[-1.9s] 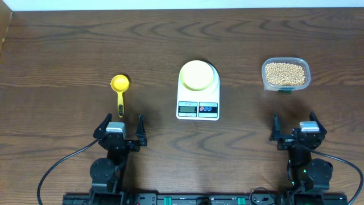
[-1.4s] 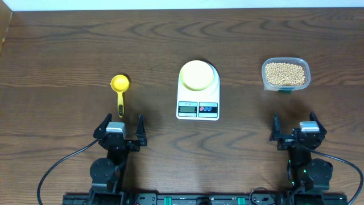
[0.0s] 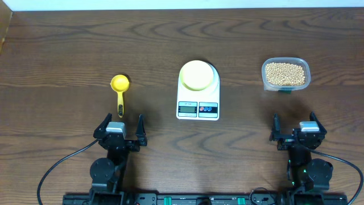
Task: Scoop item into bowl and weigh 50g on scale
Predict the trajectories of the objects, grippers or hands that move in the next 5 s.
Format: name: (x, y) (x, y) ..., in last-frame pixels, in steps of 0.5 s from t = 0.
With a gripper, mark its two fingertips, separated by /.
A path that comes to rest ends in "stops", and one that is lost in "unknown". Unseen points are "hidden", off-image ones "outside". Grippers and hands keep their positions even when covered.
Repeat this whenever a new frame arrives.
robot's left gripper: (112, 114)/(141, 117) (112, 114)/(141, 117) (112, 114)/(141, 117) (112, 114)/(141, 117) (112, 114)/(141, 117) (112, 114)/(141, 117) (113, 116)/(142, 118) (109, 105)/(140, 107) (112, 80)/(142, 81) (104, 64)/(131, 59) (95, 69)/(117, 63)

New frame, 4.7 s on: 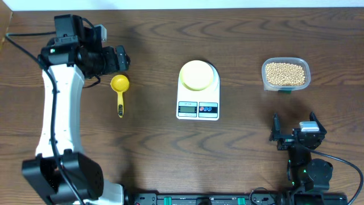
yellow measuring scoop: (120, 92) (120, 92) (120, 92) (120, 91) (120, 91) (120, 91) (121, 90) (115, 72) (119, 64) (119, 66) (124, 76)
robot's left gripper: (102, 65)/(128, 60) (97, 75)/(110, 71) (104, 82)/(115, 79) (109, 85)/(117, 83) (112, 86)/(119, 84) (113, 86)/(119, 85) (115, 84)/(116, 84) (104, 68)/(105, 68) (106, 65)/(107, 64) (107, 67)/(108, 66) (114, 73)/(115, 73)

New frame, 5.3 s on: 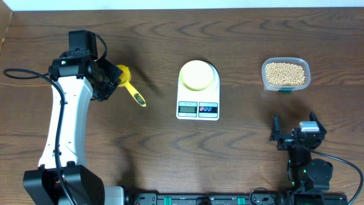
yellow measuring scoop: (127, 81) (145, 87) (153, 77) (162, 68) (165, 58) (164, 49) (188, 55) (196, 56) (202, 58) (204, 59) (206, 59)
robot's left gripper: (115, 83)/(116, 82) (133, 86)/(134, 86) (142, 89)/(143, 88) (150, 75)/(150, 75) (156, 60)/(156, 59) (153, 55)/(153, 54) (175, 62)/(175, 61) (187, 62)/(187, 61) (192, 65)/(192, 64) (196, 66)/(196, 65) (195, 70)/(196, 62)
robot's right gripper: (275, 114)/(309, 113) (275, 114)/(309, 113) (276, 114)/(310, 113) (256, 121)/(284, 109) (247, 100)/(268, 82) (231, 62)/(238, 51) (224, 60)/(228, 57) (207, 62)/(213, 62) (206, 62)/(210, 62) stops

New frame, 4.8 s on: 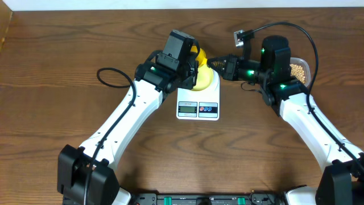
yellow measuring scoop: (204, 59) (210, 59) (232, 57) (246, 51) (260, 50) (275, 50) (275, 50) (276, 50) (280, 50) stops
robot's left gripper: (196, 66)/(196, 65) (193, 80)/(198, 51) (153, 63)/(171, 43) (151, 64)/(174, 58) (167, 72)/(192, 73) (186, 77)/(187, 78) (189, 90)/(190, 91) (201, 106)/(202, 106) (205, 107)/(206, 108) (202, 109)/(203, 109) (202, 108)/(203, 109)
robot's right gripper: (208, 62)/(208, 62) (212, 61)/(212, 61) (235, 59)/(235, 59) (251, 52)/(251, 52) (269, 50)/(269, 50) (277, 50)/(277, 50) (278, 51)/(278, 51) (278, 50)/(278, 50) (281, 50)/(281, 50) stops

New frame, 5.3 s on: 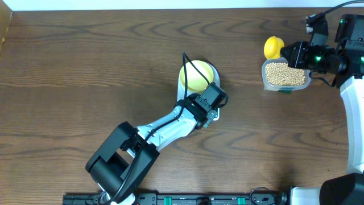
robot's left gripper: (201, 107)/(202, 108) (201, 108)/(201, 109) (201, 108)/(202, 108) (203, 107)/(204, 108) (202, 108)/(203, 109) (203, 108)/(203, 109) (203, 108)/(203, 109) (203, 108)/(203, 109) (205, 99)/(206, 100) (212, 78)/(213, 78) (191, 75)/(192, 75)

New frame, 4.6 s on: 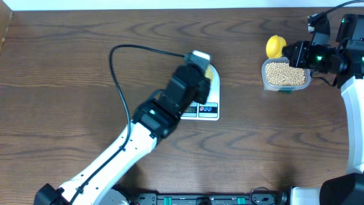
yellow measuring scoop: (283, 49) (283, 47) (284, 46) (284, 46) (285, 46) (285, 46) (285, 47) (285, 51) (291, 49) (290, 55) (292, 59)
robot's left gripper: (204, 72)/(205, 72) (191, 76)/(192, 76) (180, 76)/(204, 83) (166, 72)/(195, 78) (128, 89)/(156, 87) (138, 94)/(162, 109) (141, 90)/(160, 112) stops
robot's right gripper: (284, 50)/(284, 50) (284, 48)/(284, 48) (285, 47)/(285, 47) (285, 47)/(285, 47) (286, 46)/(286, 46) (286, 47)/(286, 47) (286, 48)/(286, 48) (285, 50)/(285, 50) (292, 48)/(292, 48) (292, 55)/(292, 55) (294, 64)/(294, 64)

